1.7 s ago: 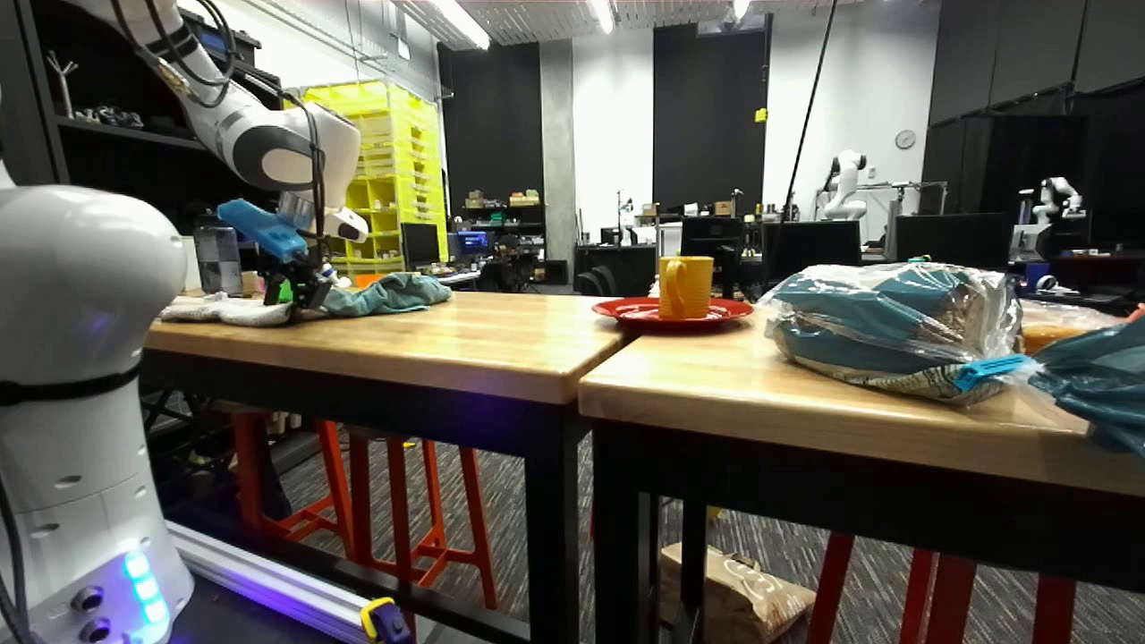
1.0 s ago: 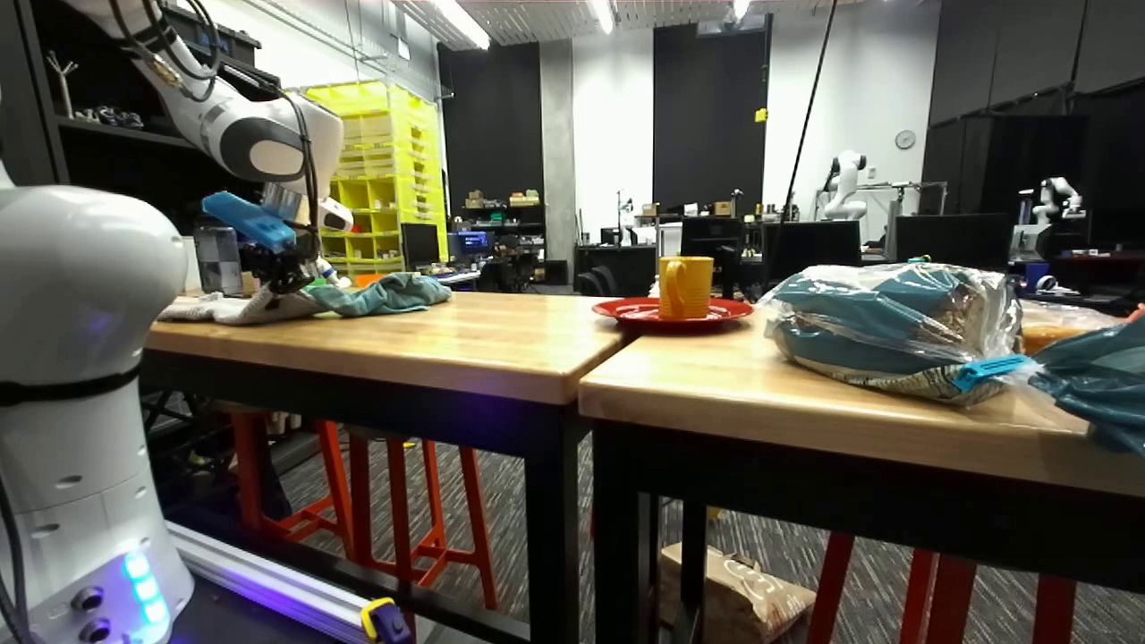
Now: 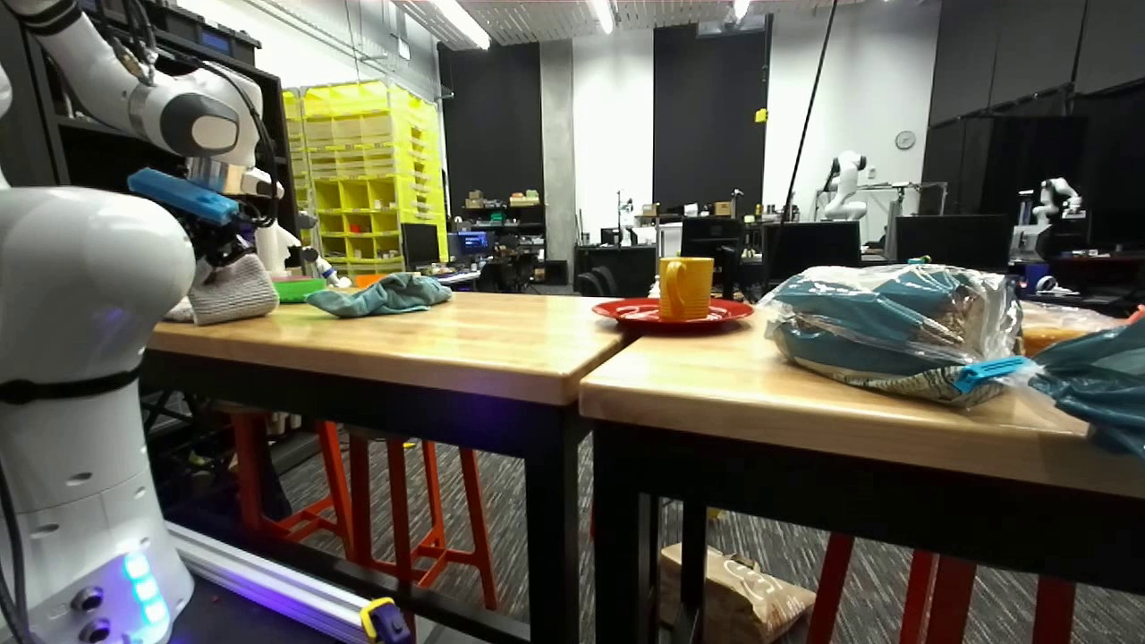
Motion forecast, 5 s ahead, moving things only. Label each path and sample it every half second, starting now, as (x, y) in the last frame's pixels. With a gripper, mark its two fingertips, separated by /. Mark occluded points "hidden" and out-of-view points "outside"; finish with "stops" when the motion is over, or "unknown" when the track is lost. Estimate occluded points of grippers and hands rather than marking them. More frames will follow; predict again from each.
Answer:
gripper: (208, 282)/(205, 281) (200, 285)/(197, 284) (185, 292)/(182, 291) (178, 291)/(173, 290) (181, 289)/(151, 282) (167, 283)/(117, 267) (170, 274)/(116, 256) (217, 265)/(164, 251) (270, 263)/(219, 254) (305, 252)/(257, 242) (328, 247)/(282, 237)

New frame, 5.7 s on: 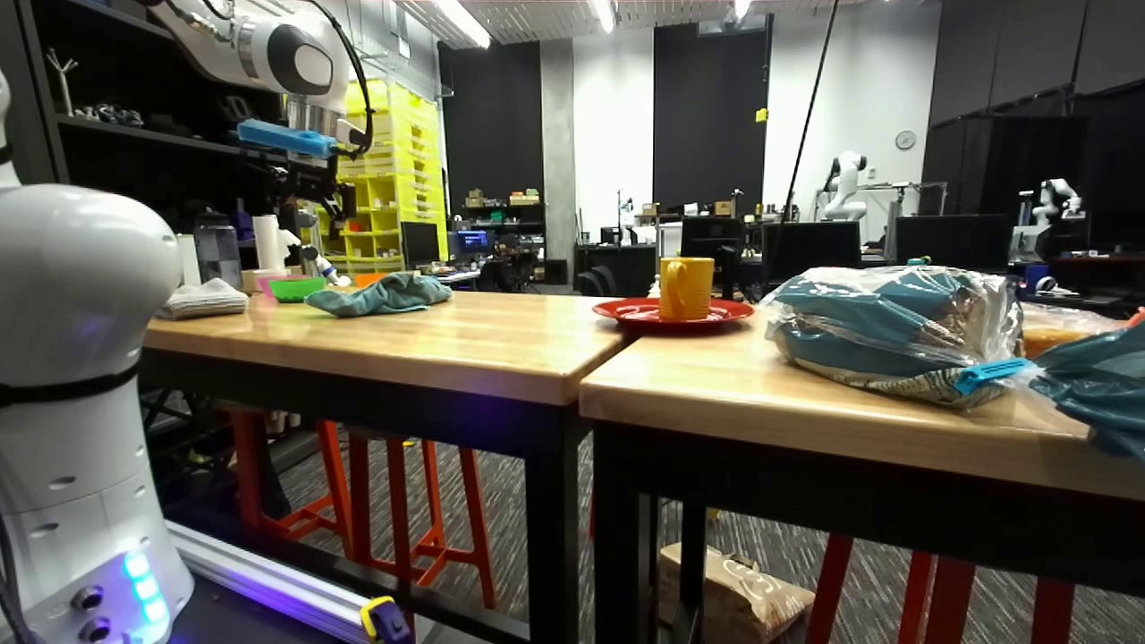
gripper: (333, 243)/(287, 232) (333, 243)/(287, 233) (332, 250)/(287, 239) (339, 269)/(293, 262) (339, 289)/(292, 286) (338, 301)/(290, 301) (329, 312)/(289, 311) (315, 316)/(304, 316) (303, 306)/(303, 306) (309, 293)/(287, 291) (314, 291)/(269, 288)

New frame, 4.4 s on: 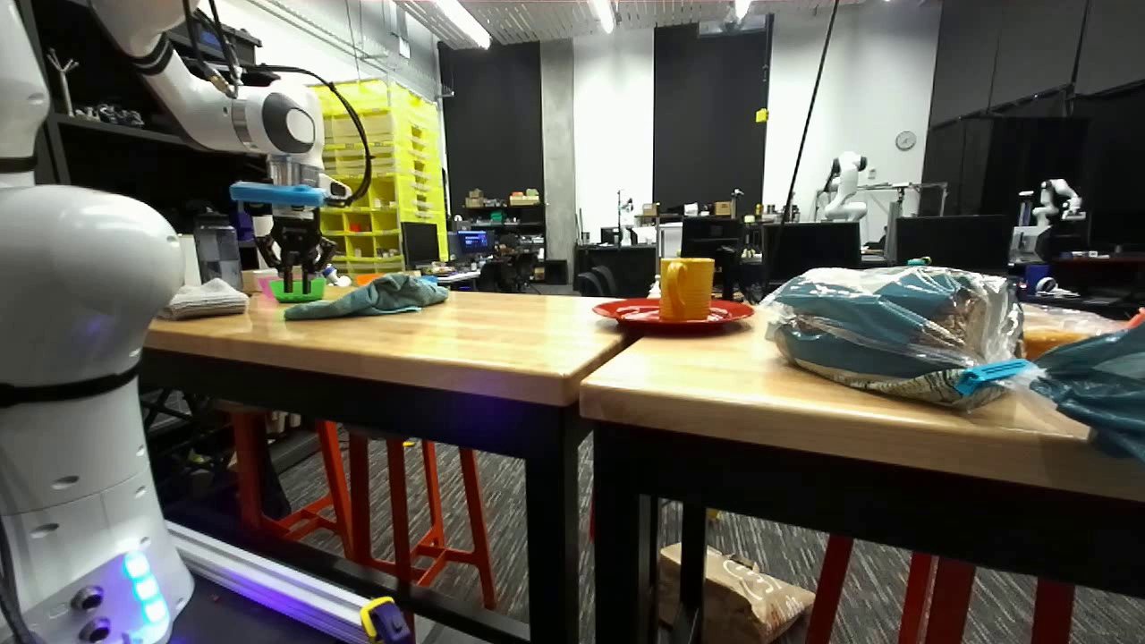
gripper: (307, 295)/(291, 294) (314, 290)/(273, 288) (310, 295)/(263, 297) (318, 296)/(275, 307) (328, 301)/(287, 315) (339, 295)/(299, 312) (339, 299)/(305, 314) (328, 309)/(319, 313) (327, 307)/(326, 308) (338, 272)/(337, 272) (334, 272)/(326, 274)

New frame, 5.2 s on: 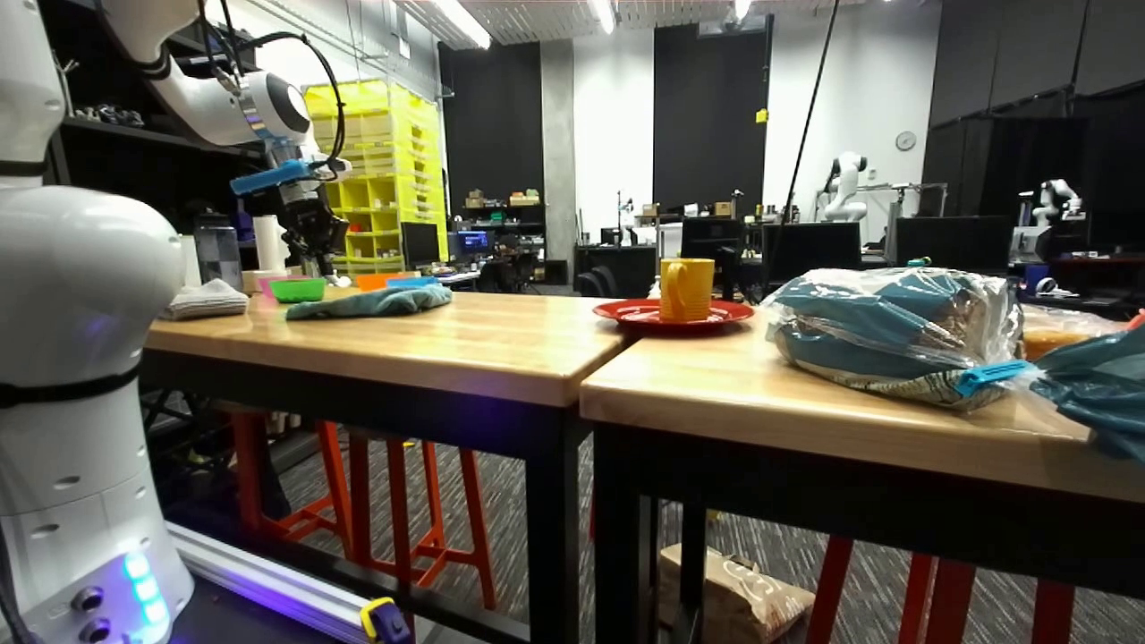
teal towel: (376, 302) (376, 302) (376, 302) (376, 302) (376, 302) (376, 302) (376, 302) (376, 302) (378, 300) (380, 289) (395, 267)
gripper: (330, 276)/(329, 276) (320, 281)/(302, 284) (302, 280)/(261, 284) (297, 294)/(252, 298) (307, 308)/(262, 312) (317, 310)/(272, 316) (311, 311)/(283, 315) (301, 315)/(299, 315) (309, 301)/(308, 301) (324, 241)/(324, 241) (354, 186)/(353, 186)

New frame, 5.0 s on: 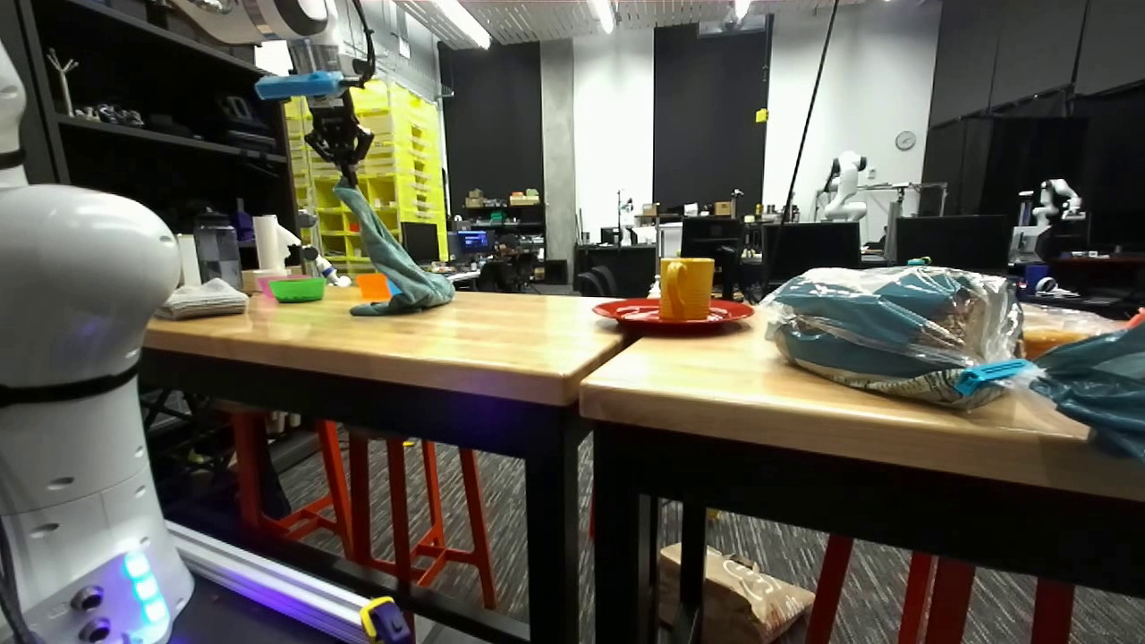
teal towel: (395, 267) (404, 248) (446, 226) (492, 204) (537, 182) (540, 179) (543, 175) (541, 175) (467, 224) (425, 210) (449, 215)
gripper: (354, 186)/(353, 186) (383, 141)/(382, 141) (415, 102)/(415, 102) (464, 72)/(463, 72) (491, 47)/(490, 47) (419, 64)/(418, 64) (469, 63)/(468, 63) (508, 28)/(507, 28) (451, 89)/(451, 89) (421, 90)/(421, 90) (424, 83)/(423, 82)

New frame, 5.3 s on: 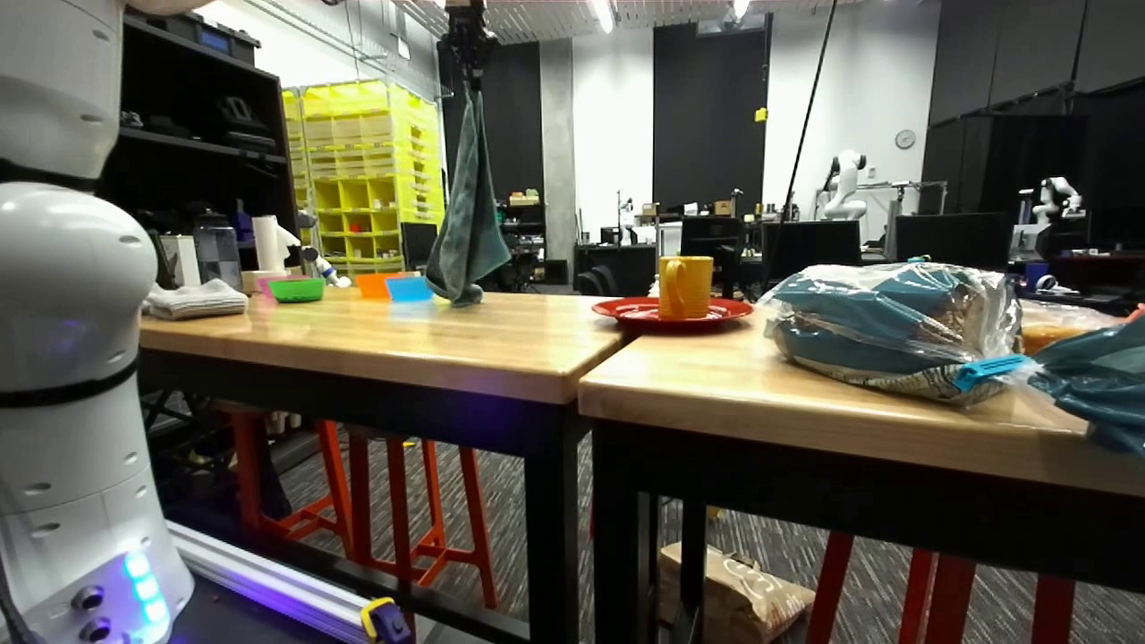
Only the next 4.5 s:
teal towel: (469, 218) (542, 204) (549, 177) (470, 189) (468, 177) (486, 160) (487, 158) (405, 196) (411, 188) (452, 184)
gripper: (475, 94)/(475, 94) (518, 72)/(517, 72) (535, 45)/(534, 45) (456, 65)/(455, 65) (412, 43)/(411, 42) (461, 31)/(460, 31) (454, 27)/(454, 27) (374, 72)/(373, 72) (367, 56)/(366, 56) (453, 44)/(453, 44)

